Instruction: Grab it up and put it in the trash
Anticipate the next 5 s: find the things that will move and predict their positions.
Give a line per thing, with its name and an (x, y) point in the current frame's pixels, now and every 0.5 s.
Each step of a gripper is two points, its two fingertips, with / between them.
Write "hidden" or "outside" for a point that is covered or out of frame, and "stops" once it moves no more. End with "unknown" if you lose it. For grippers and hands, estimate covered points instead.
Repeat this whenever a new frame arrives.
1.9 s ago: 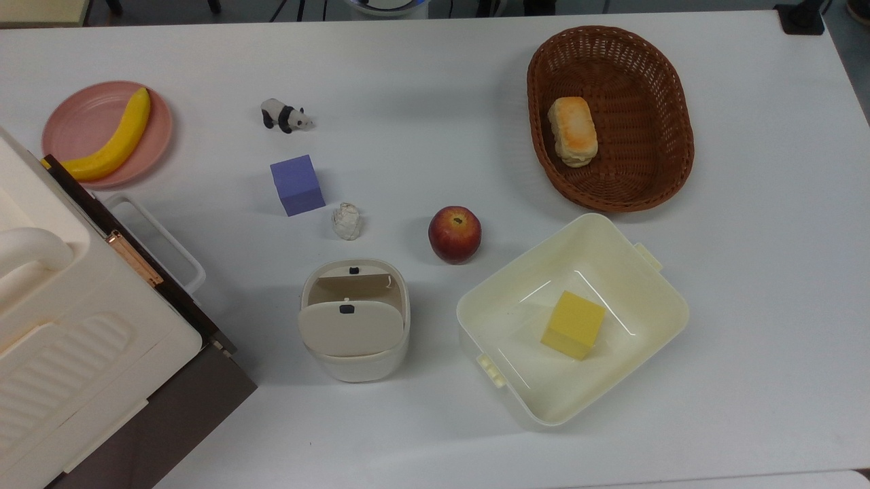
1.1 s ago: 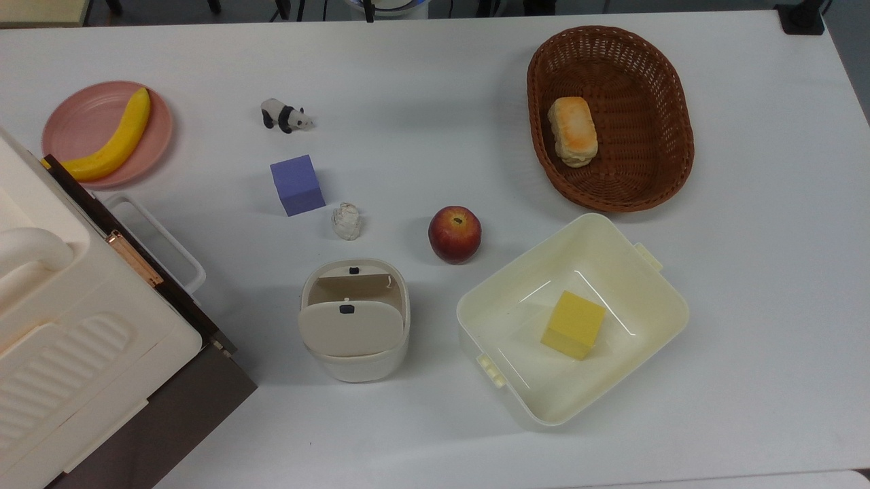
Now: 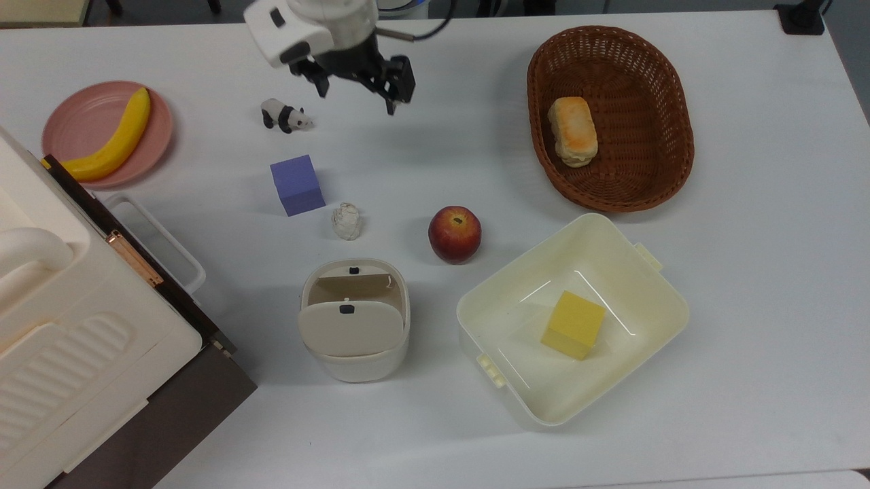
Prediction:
gripper: (327, 93)/(390, 108) (351, 133)/(416, 139) (337, 192)/(379, 154) (296, 198)/(329, 152) (306, 213)/(344, 171) (320, 230)/(362, 193) (332, 236)/(370, 200) (340, 232)/(350, 222) (339, 231)/(347, 224) (352, 234)/(360, 229) (338, 238)/(349, 236)

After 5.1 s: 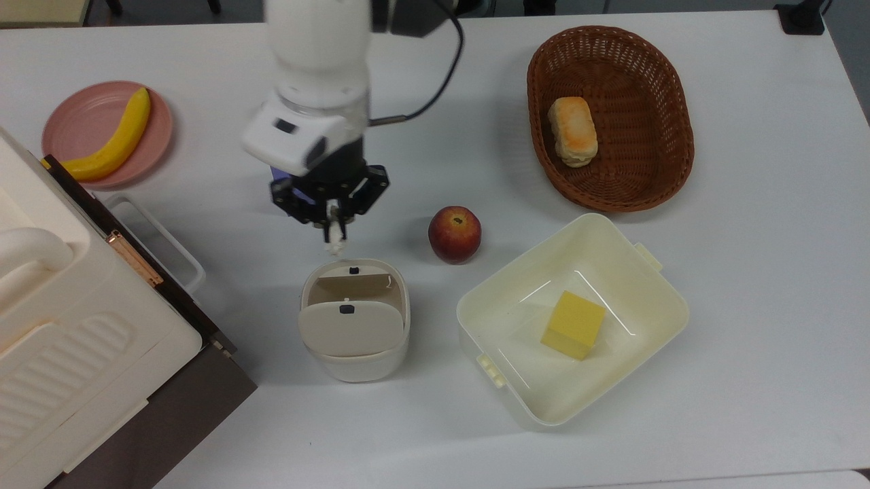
crumpled white paper ball: (334, 235) (295, 247) (295, 272) (321, 278) (349, 282) hidden hidden hidden hidden hidden hidden
gripper: (328, 236)/(339, 235) (287, 244)/(299, 243) (288, 272)/(301, 272) (303, 277)/(315, 277) (351, 285)/(363, 285) (347, 285)/(368, 284) (326, 279)/(400, 275) (299, 195)/(377, 195) (275, 26)/(355, 33) (265, 8)/(343, 18) (272, 9)/(350, 18)

